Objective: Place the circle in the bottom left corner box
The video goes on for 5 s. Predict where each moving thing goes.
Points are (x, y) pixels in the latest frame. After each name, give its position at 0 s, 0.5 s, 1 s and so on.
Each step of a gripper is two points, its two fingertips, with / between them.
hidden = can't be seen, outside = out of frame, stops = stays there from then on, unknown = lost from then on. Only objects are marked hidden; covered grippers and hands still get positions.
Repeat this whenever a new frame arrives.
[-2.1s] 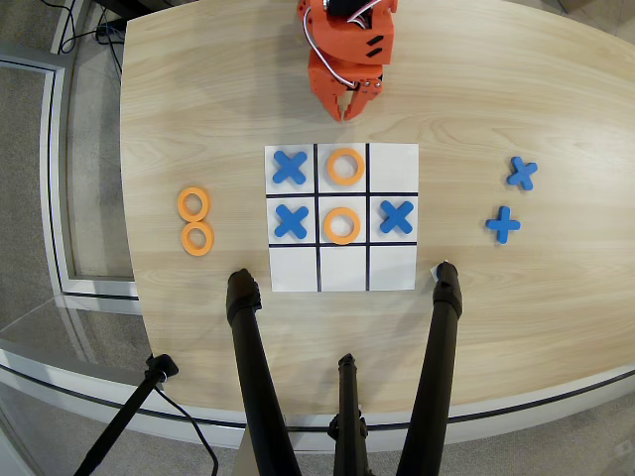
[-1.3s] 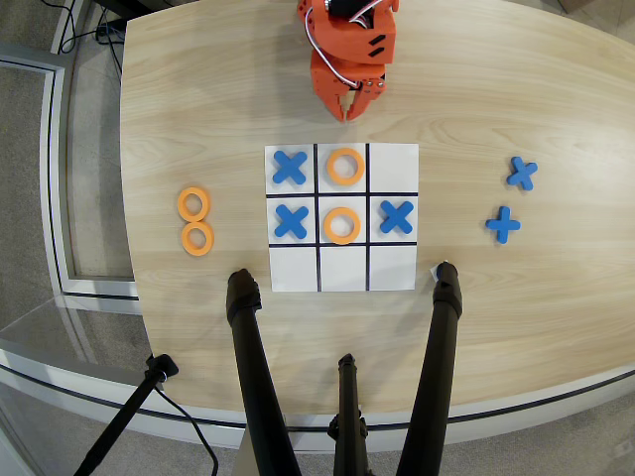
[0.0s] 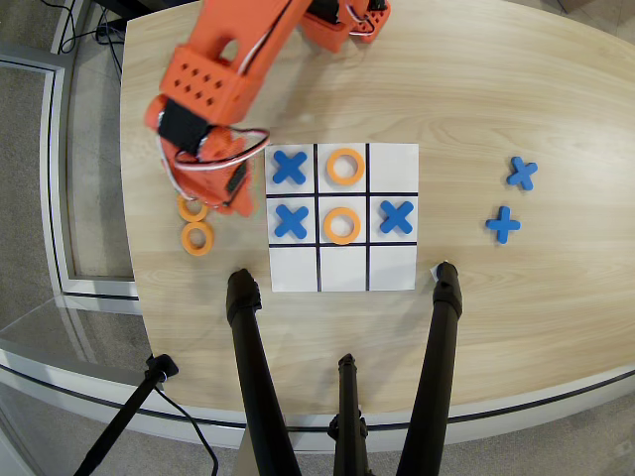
orange ring: (193, 204) hidden hidden hidden hidden hidden hidden (249, 183) (363, 168) (398, 157) (395, 163)
gripper: (217, 192)/(248, 212) (193, 200)/(222, 222) (193, 205)/(221, 225) (197, 204)/(224, 224) (192, 201)/(219, 221) (191, 156)/(221, 172) (197, 133)/(201, 135) (237, 176)/(241, 178) (397, 162)/(402, 163) (415, 158)/(419, 158) (404, 163)/(408, 163)

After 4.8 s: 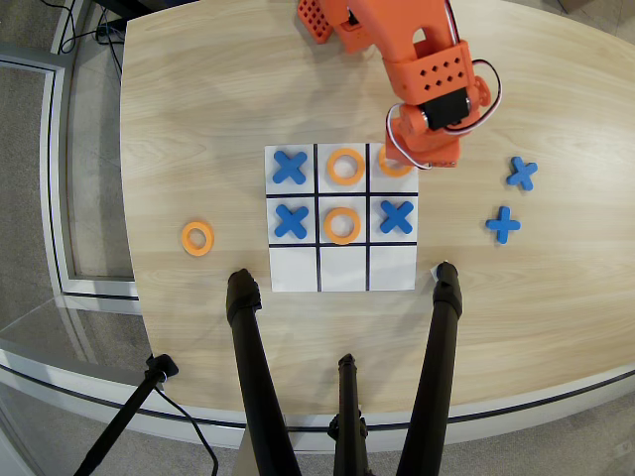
gripper: (407, 157)/(411, 157) (404, 167)/(408, 167) (401, 170)/(418, 172) (404, 176)/(425, 177) (345, 121)/(363, 121) (338, 114)/(338, 114) (256, 68)/(256, 69) (244, 26)/(244, 26) stops

